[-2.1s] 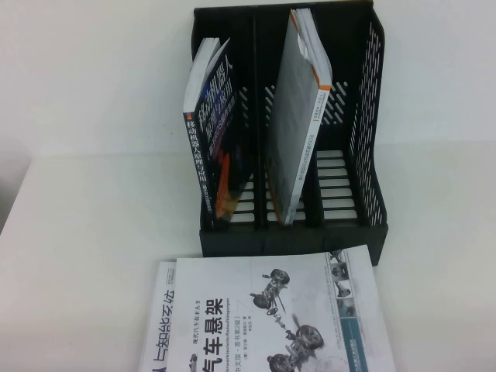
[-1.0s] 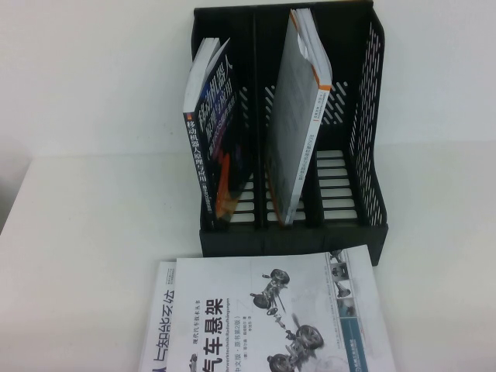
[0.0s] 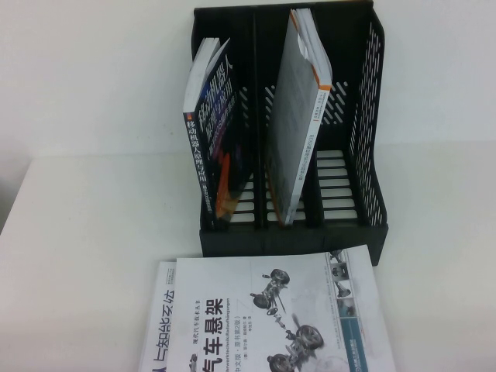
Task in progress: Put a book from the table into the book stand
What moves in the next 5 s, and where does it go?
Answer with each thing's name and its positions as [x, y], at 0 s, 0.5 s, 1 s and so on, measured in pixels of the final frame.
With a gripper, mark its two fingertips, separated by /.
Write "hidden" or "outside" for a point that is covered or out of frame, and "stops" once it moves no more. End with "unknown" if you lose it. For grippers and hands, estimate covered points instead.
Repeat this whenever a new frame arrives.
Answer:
robot's left gripper: outside outside outside outside outside outside outside outside outside [16, 307]/[16, 307] [118, 297]/[118, 297]
robot's right gripper: outside outside outside outside outside outside outside outside outside outside [431, 309]/[431, 309]

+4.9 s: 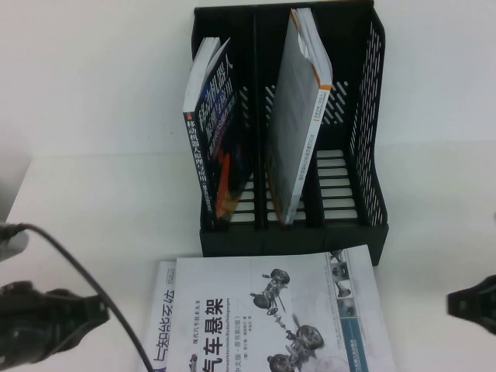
white car suspension book with teal back: [277, 329] [276, 328] [250, 326] [244, 325] [244, 325] [242, 325] [239, 325] [231, 325] [213, 325] [202, 325] [201, 325]
robot's left gripper: [108, 308]/[108, 308] [117, 280]/[117, 280] [121, 281]/[121, 281] [90, 251]/[90, 251] [76, 277]/[76, 277] [85, 267]/[85, 267] [81, 253]/[81, 253] [67, 274]/[67, 274] [82, 281]/[87, 275] [80, 321]/[98, 293] [102, 338]/[118, 309]
robot's right gripper: [450, 305]/[450, 305] [390, 331]/[390, 331] [339, 316]/[339, 316] [346, 309]/[346, 309] [357, 290]/[357, 290] [346, 296]/[346, 296] [346, 303]/[346, 303] [344, 319]/[344, 319] [310, 306]/[310, 306] [311, 307]/[311, 307] [311, 316]/[311, 316]

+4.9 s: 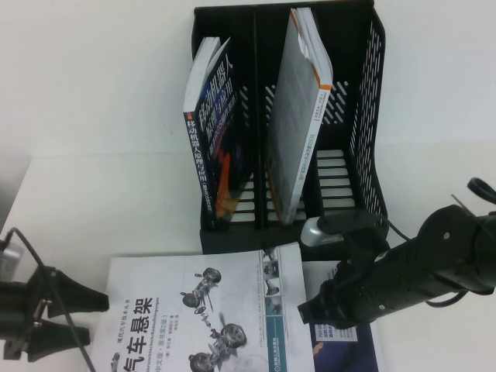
white car suspension book with teal back: [202, 325] [198, 325] [195, 325] [195, 325] [196, 325] [183, 325] [165, 320] [136, 293] [128, 230] [204, 135] [287, 89]
robot's left gripper: [93, 334]/[110, 304] [123, 344]/[141, 317] [123, 342]/[138, 322] [122, 340]/[136, 318] [121, 332]/[129, 303] [118, 331]/[127, 302] [120, 320]/[122, 312] [88, 260]/[92, 253] [44, 198]/[50, 191] [87, 66]/[93, 58] [240, 15]/[250, 8]
robot's right gripper: [312, 314]/[312, 314] [306, 318]/[306, 318] [300, 314]/[300, 314] [315, 324]/[315, 324] [303, 317]/[303, 317] [282, 323]/[282, 323] [284, 323]/[284, 323] [330, 291]/[330, 291] [350, 281]/[350, 281] [418, 240]/[419, 240] outside

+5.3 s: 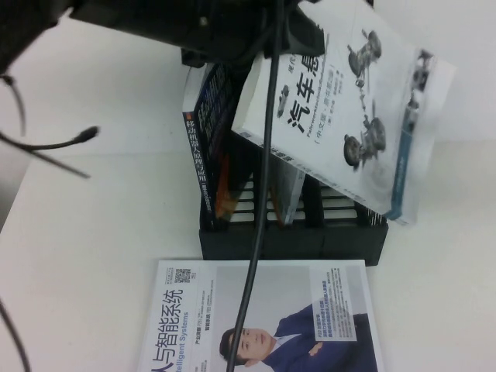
white car suspension book with teal back: [343, 107] [287, 113] [302, 109] [329, 114] [348, 118] [367, 121] stops
grey book with orange trim: [298, 117] [275, 116] stops
robot's left gripper: [298, 46]/[308, 40] [242, 51]/[252, 45] [262, 44]/[273, 40] [292, 76]/[302, 72] [309, 66]/[338, 57] outside outside [40, 40]/[40, 40] [85, 129]/[85, 129] stops

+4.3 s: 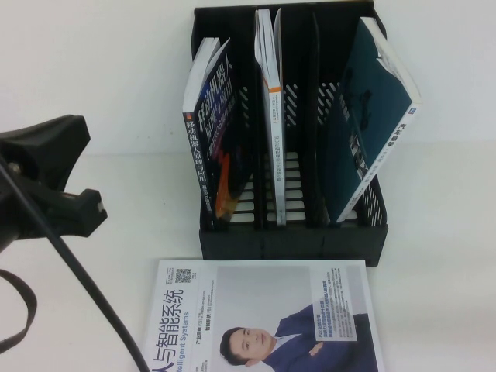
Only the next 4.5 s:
robot's left gripper: [86, 128]/[86, 128] [87, 128]/[87, 128] [22, 169]/[22, 169] outside outside stops

